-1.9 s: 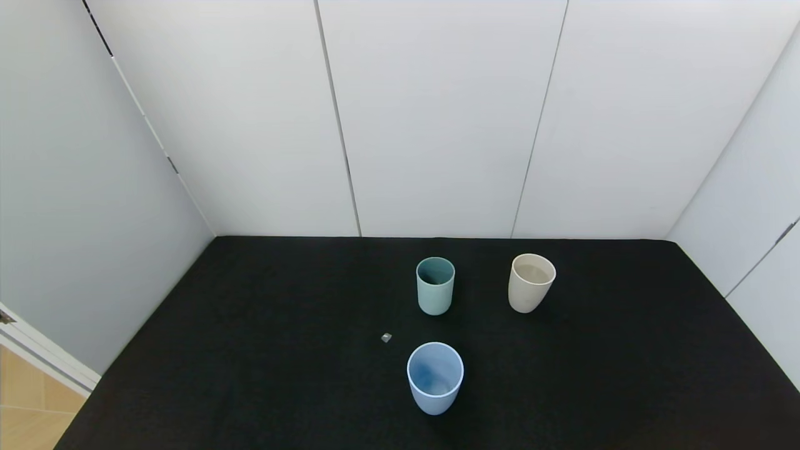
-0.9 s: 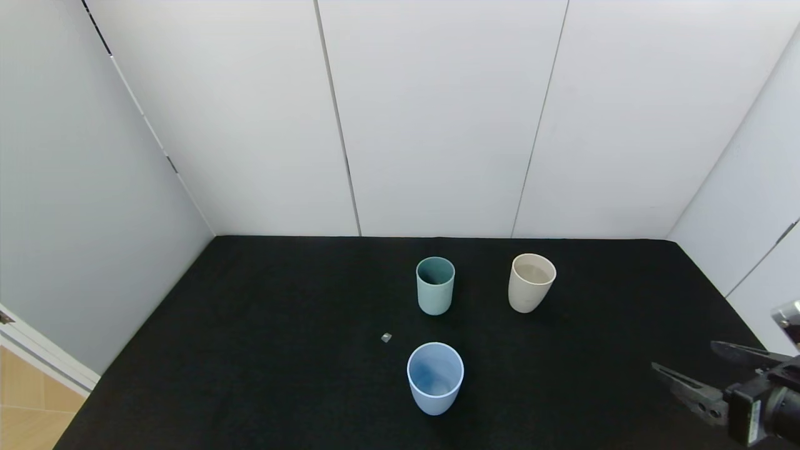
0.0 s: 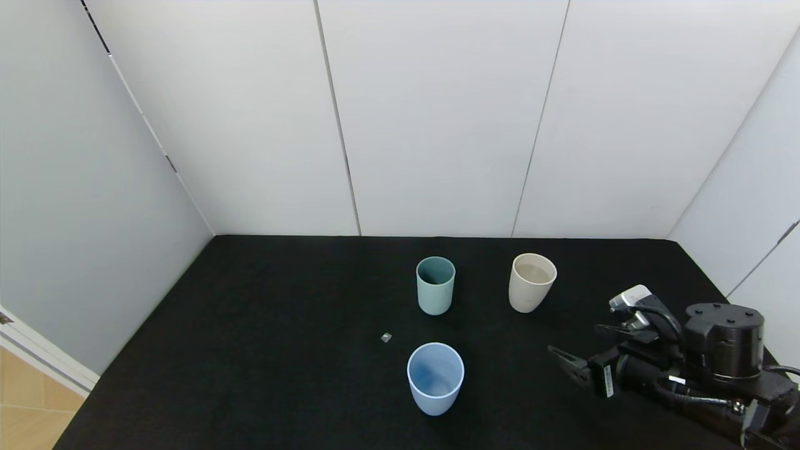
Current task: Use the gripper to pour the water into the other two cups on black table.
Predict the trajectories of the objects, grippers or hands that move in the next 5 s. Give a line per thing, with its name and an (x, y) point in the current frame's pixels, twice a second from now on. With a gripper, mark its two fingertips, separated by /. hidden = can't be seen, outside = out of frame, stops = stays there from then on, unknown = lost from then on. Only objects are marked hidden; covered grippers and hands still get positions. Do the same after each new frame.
cream cup: (531, 283) (531, 283) (531, 283) (531, 283) (531, 283) (531, 283) (524, 272) (514, 257) (492, 252) (471, 248) (474, 247)
robot's right gripper: (554, 351)/(598, 329) (529, 326)/(569, 308) (520, 302)/(560, 288) (514, 290)/(554, 277) (512, 287)/(551, 274) (517, 284)/(547, 275) (515, 274)/(546, 264) (497, 259)/(530, 247) (473, 255)/(505, 239) (459, 260)/(489, 238) (464, 264)/(490, 238)

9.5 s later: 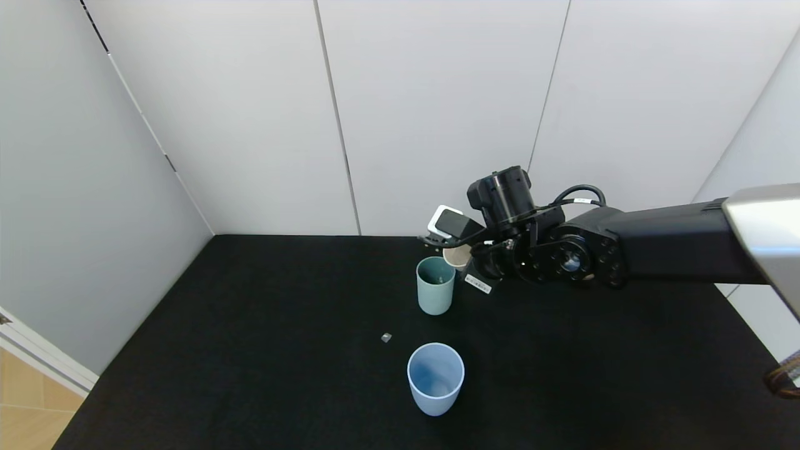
cream cup: (468, 250) (485, 268) (498, 296) (495, 326) (483, 333) (472, 329) (467, 327) (463, 325) stops
robot's right gripper: (464, 270)/(484, 236) (483, 284)/(505, 246) (498, 315)/(519, 271) (495, 346)/(513, 296) (487, 354)/(502, 303) (484, 354)/(494, 303) (484, 353)/(491, 302) (481, 350)/(486, 299) stops

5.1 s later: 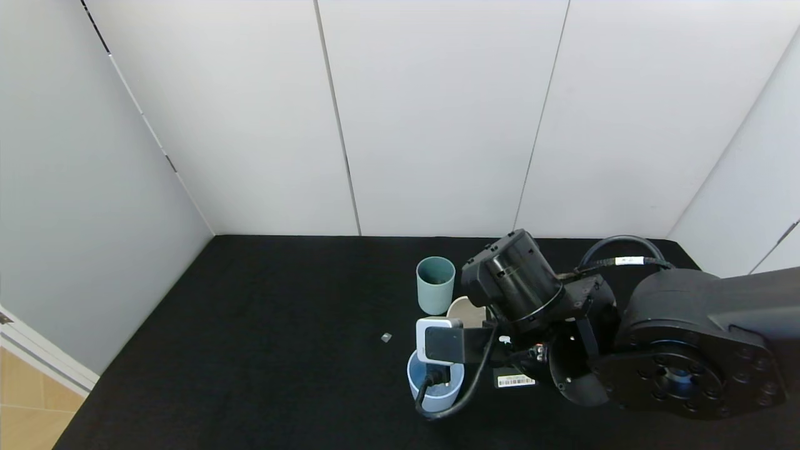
cream cup: (460, 329) (460, 329) (459, 329) (458, 329) (458, 329) (459, 333) (460, 339) (509, 322) (558, 304) (597, 284) (605, 286)
robot's right gripper: (486, 348)/(485, 297) (488, 348)/(486, 297) (487, 346)/(484, 294) (487, 346)/(484, 295) (487, 347)/(483, 295) (487, 352)/(485, 300) (468, 364)/(480, 312) (494, 350)/(513, 304) (544, 318)/(567, 286) (584, 294)/(612, 274) (591, 291)/(620, 277)

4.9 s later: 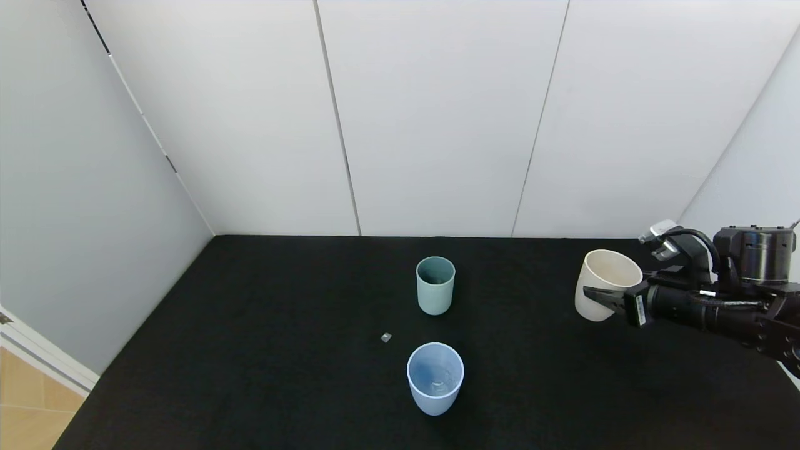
cream cup: (606, 284) (598, 297) (594, 307) stops
robot's right gripper: (592, 291)/(621, 276) (581, 305)/(608, 292) (579, 310)/(606, 298) (577, 313)/(608, 299) (577, 311)/(612, 295) (589, 299)/(628, 282) (632, 292)/(681, 277) (713, 368)/(773, 344) outside outside outside

